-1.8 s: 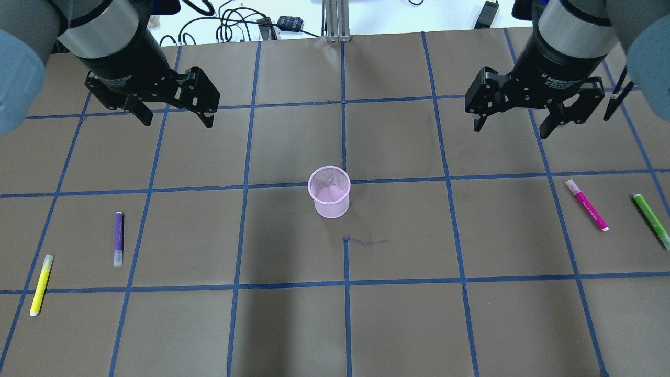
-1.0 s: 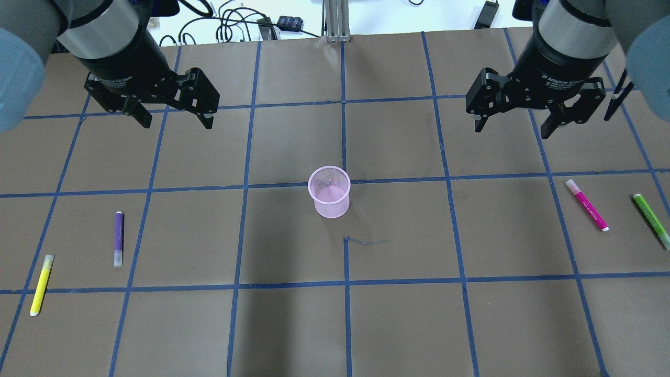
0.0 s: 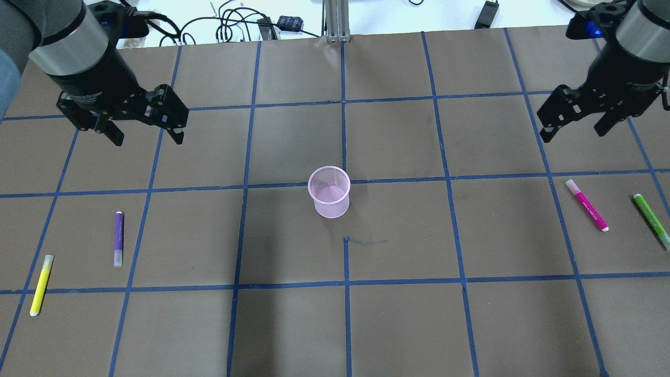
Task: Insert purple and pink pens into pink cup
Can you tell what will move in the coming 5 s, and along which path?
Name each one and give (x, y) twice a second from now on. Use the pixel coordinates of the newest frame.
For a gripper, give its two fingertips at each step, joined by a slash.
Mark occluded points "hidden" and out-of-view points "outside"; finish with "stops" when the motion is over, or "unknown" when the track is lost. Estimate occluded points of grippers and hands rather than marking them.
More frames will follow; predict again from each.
purple pen: (118, 239) (118, 239) (118, 239) (118, 239) (118, 239) (119, 239) (119, 239) (119, 239) (114, 226) (126, 214) (137, 210)
pink pen: (587, 205) (587, 205) (587, 205) (587, 205) (587, 205) (587, 205) (587, 205) (584, 209) (602, 199) (599, 168) (521, 150)
robot's left gripper: (124, 143)/(179, 141) (81, 188)/(127, 178) (82, 208)/(121, 197) (90, 221)/(127, 212) (95, 229)/(131, 220) (101, 231)/(132, 223) (106, 233)/(132, 225) (117, 231)/(123, 229) (109, 216)/(116, 214) (122, 205)/(128, 202) (134, 200)/(141, 197)
robot's right gripper: (546, 138)/(597, 132) (620, 159)/(651, 140) (616, 188)/(637, 160) (608, 210)/(626, 182) (598, 222)/(617, 198) (593, 226)/(610, 206) (591, 229)/(606, 211) (594, 226)/(601, 219) (618, 218)/(622, 214) (623, 183)/(627, 177) (546, 158)/(548, 150)

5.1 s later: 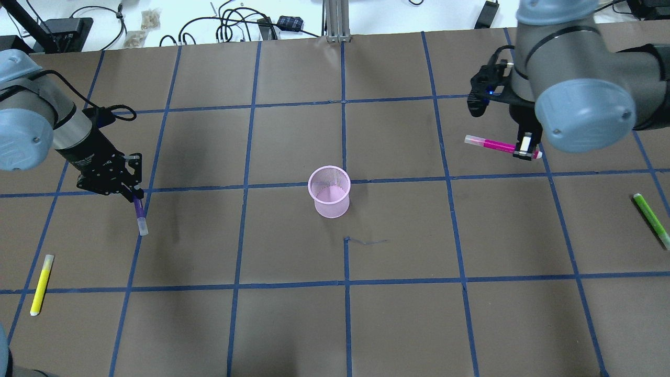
purple pen: (139, 209) (146, 209) (149, 208) (149, 208) (149, 208) (150, 208) (154, 205) (174, 189) (239, 158) (294, 142) (303, 151)
pink pen: (504, 147) (427, 166) (372, 177) (349, 184) (343, 189) (336, 191) (330, 194) stops
robot's left gripper: (135, 199)/(142, 196) (143, 197)/(150, 195) (144, 198)/(151, 195) (144, 198)/(151, 195) (144, 196)/(151, 193) (145, 196)/(152, 194) (147, 196)/(154, 194) (168, 176)/(176, 174) (235, 135)/(243, 133) (293, 121)/(302, 120) (305, 133)/(313, 131)
robot's right gripper: (525, 158)/(528, 150) (442, 174)/(444, 166) (392, 181)/(393, 173) (374, 188)/(375, 180) (365, 198)/(366, 189) (360, 200)/(361, 190) (360, 199)/(366, 162) (419, 153)/(441, 115) (478, 127)/(517, 100) (475, 148)/(523, 134) (482, 138)/(536, 130)

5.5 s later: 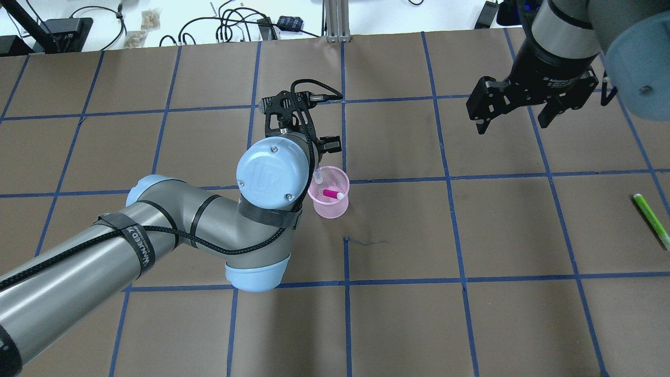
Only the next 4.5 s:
purple pen: (312, 160) (317, 173) hidden hidden (326, 184) stops
robot's left gripper: (307, 144)/(315, 142) (307, 155)/(315, 154) (311, 162)/(318, 161) (314, 165)/(321, 164) (305, 165)/(330, 162) (282, 136)/(317, 130) (213, 111)/(257, 104) (173, 114)/(225, 107) (151, 109)/(206, 108) (153, 98)/(208, 97)

